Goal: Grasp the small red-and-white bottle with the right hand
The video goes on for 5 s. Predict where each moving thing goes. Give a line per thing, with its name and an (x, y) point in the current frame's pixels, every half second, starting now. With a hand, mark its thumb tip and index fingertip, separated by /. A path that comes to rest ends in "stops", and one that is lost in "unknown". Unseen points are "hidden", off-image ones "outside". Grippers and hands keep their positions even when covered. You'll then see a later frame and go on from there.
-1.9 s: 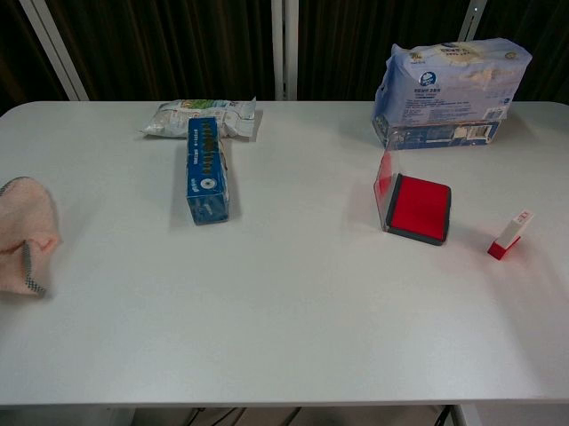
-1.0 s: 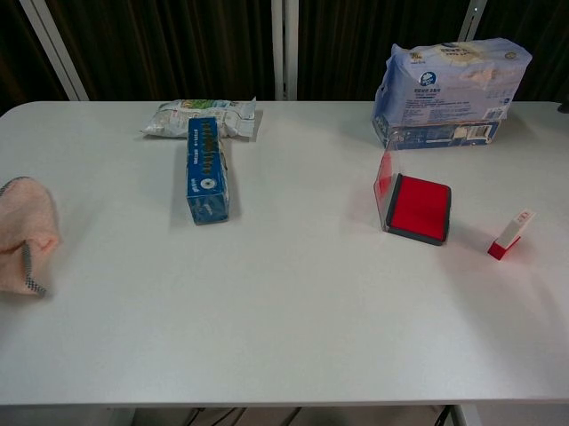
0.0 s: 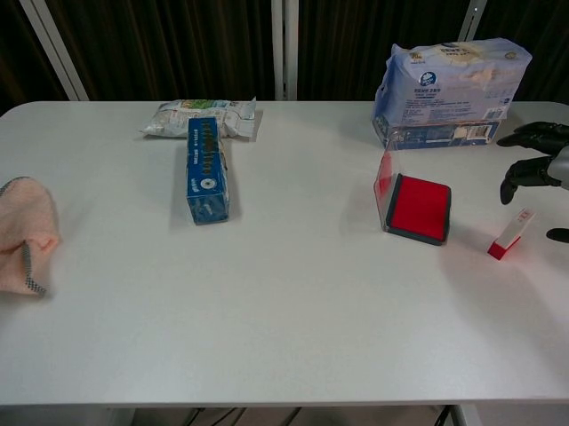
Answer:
small red-and-white stamp: (510, 235) (510, 235) (510, 235) (511, 233) (510, 223) (494, 191) (450, 182) (435, 187) (446, 188) (435, 197) (432, 198)
right robot hand: (547, 234)/(505, 203) (529, 238)/(504, 216) (519, 240)/(503, 222) (515, 238)/(506, 223) (515, 230)/(510, 215) (495, 199)/(491, 182) (447, 188)/(442, 173) (433, 192)/(427, 178) (443, 192)/(439, 178) (431, 201)/(427, 185) (428, 201)/(423, 187)

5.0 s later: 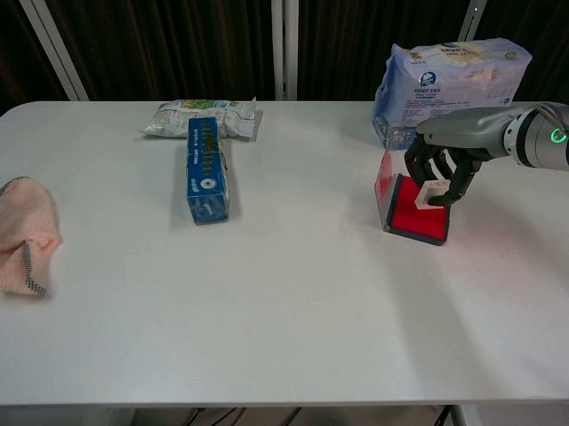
small red-and-white stamp: (432, 198) (430, 197) (433, 189) (477, 193) (518, 228) (532, 244) (531, 245) (530, 245) (529, 246) (531, 247) (535, 251)
right robot hand: (428, 201)/(423, 187) (425, 203)/(421, 188) (429, 193)/(423, 178) (473, 196)/(469, 181) (514, 231)/(509, 215) (529, 247)/(524, 231) (530, 248)/(524, 234) (530, 246)/(520, 234) (531, 243)/(517, 234) (535, 241)/(519, 232) (545, 245)/(524, 232)

